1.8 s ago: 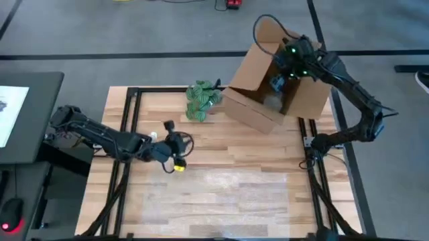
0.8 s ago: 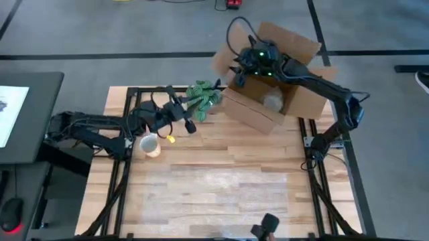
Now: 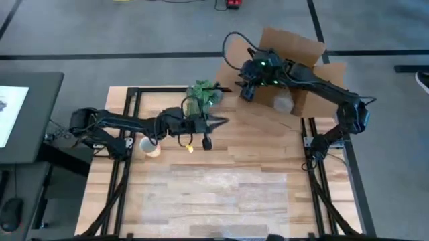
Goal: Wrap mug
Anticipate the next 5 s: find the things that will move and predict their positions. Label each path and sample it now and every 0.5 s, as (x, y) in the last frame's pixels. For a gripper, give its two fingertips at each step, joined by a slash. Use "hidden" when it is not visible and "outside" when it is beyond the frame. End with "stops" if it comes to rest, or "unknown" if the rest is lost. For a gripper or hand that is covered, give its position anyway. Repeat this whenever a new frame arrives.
cardboard box: (282, 82) (283, 80) (281, 82) (278, 85) (279, 86) (277, 86) (270, 92) (263, 97) (258, 100) stops
bubble-wrapped item: (284, 102) (285, 103) hidden hidden (284, 106) (282, 106) hidden (265, 110) hidden hidden (263, 114)
left gripper: (228, 119)/(228, 120) (222, 120)/(222, 122) (235, 120)/(235, 122) (242, 122)/(242, 124) (241, 124)/(241, 126) (232, 129)/(232, 131) (214, 135)/(214, 137) (201, 142)/(201, 144) (188, 149)/(189, 151) (169, 148)/(173, 152) (154, 140)/(162, 147)
right gripper: (238, 74)/(235, 83) (254, 98)/(251, 107) (254, 114)/(252, 124) (257, 110)/(256, 119) (256, 104)/(256, 110) (247, 107)/(247, 111) (242, 114)/(241, 117) (237, 118)/(237, 122) (238, 119)/(237, 127) (243, 125)/(245, 144) (252, 160)/(257, 183)

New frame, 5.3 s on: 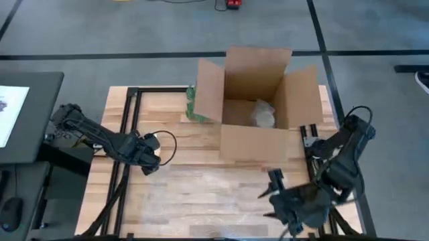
white mug: (150, 145) hidden (181, 168) (199, 185) (203, 191) (204, 194) (204, 196) (204, 197) (203, 193) (202, 187) (200, 181)
bubble wrap sheet: (215, 203) (215, 203) (215, 203) (215, 203) (215, 203) (215, 203) (215, 203) (215, 203) (213, 200) (211, 196) (208, 191)
left gripper: (153, 141)/(160, 147) (154, 143)/(160, 148) (171, 159)/(175, 164) (195, 182)/(199, 186) (201, 188)/(206, 194) (202, 189)/(210, 197) (192, 189)/(200, 200) (182, 189)/(186, 202) (178, 186)/(182, 198) (179, 181)/(183, 192) (179, 175)/(184, 186)
right gripper: (257, 197)/(263, 215) (256, 201)/(259, 219) (253, 199)/(254, 215) (248, 198)/(248, 214) (246, 198)/(246, 213) (245, 197)/(245, 212) (241, 193)/(242, 208) (227, 188)/(229, 200) (218, 185)/(219, 194) (215, 184)/(216, 191) (212, 183)/(212, 187)

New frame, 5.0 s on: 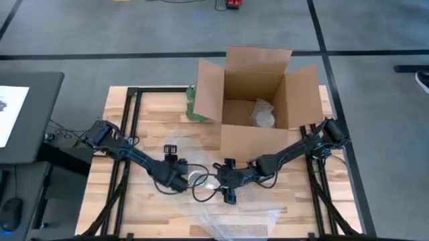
white mug: (200, 181) (199, 182) (198, 181) (199, 178) (202, 172) (204, 172) (205, 176) (205, 177) stops
bubble wrap sheet: (208, 191) (208, 191) (207, 191) (208, 188) (210, 180) (209, 178) (208, 179) stops
left gripper: (179, 175)/(184, 186) (175, 169)/(178, 178) (172, 171)/(175, 177) (174, 170)/(177, 174) (175, 165)/(178, 168) (169, 159)/(172, 163) (157, 149)/(163, 153) (149, 139)/(158, 143) (147, 134)/(156, 136) (149, 133)/(153, 135) (156, 135)/(158, 136)
right gripper: (212, 183)/(212, 187) (211, 184)/(211, 188) (209, 184)/(209, 187) (209, 181)/(209, 184) (212, 176)/(212, 179) (214, 177)/(214, 180) (214, 181)/(214, 185) (214, 183)/(214, 187) (214, 184)/(214, 188) (213, 186)/(214, 192) (213, 187)/(215, 199)

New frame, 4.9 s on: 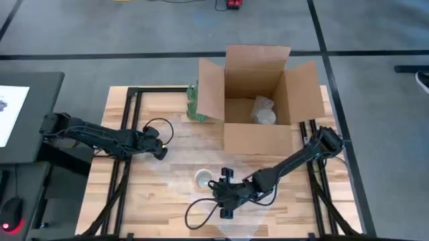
bubble wrap sheet: (208, 182) (215, 183) (221, 184) (225, 186) (227, 190) (229, 192) stops
left gripper: (152, 133)/(155, 135) (170, 143)/(172, 144) (186, 153)/(186, 155) (194, 167)/(194, 169) (203, 178)/(203, 181) (206, 183)/(202, 191) (199, 182)/(195, 191) (185, 175)/(184, 185) (174, 170)/(176, 181) (183, 183)/(182, 192) (186, 175)/(185, 185)
right gripper: (212, 187)/(214, 199) (219, 188)/(219, 202) (225, 189)/(223, 203) (227, 186)/(225, 196) (228, 184)/(225, 194) (227, 183)/(224, 194) (217, 182)/(215, 193) (204, 180)/(202, 192) (196, 178)/(195, 190) (200, 181)/(199, 189) (200, 178)/(200, 183)

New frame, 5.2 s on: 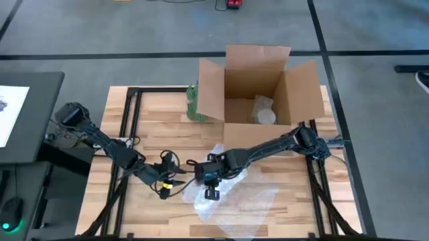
bubble wrap sheet: (231, 191) (232, 187) (232, 180) stops
left gripper: (187, 172)/(186, 183) (192, 185)/(191, 196) (194, 193)/(190, 203) (187, 180)/(186, 190) (191, 173)/(191, 183) (195, 174)/(194, 185) (195, 174)/(194, 185) (195, 176)/(194, 186) (195, 176)/(194, 186) (195, 176)/(194, 186) (195, 180)/(193, 190)

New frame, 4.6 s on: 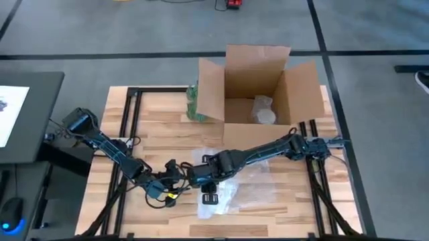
left gripper: (195, 176)/(194, 186) (194, 182)/(192, 192) (201, 181)/(200, 189) (202, 181)/(201, 187) (199, 180)/(198, 185) (196, 181)/(195, 185) (192, 183)/(192, 188) (192, 183)/(192, 188) (189, 185)/(188, 191) stops

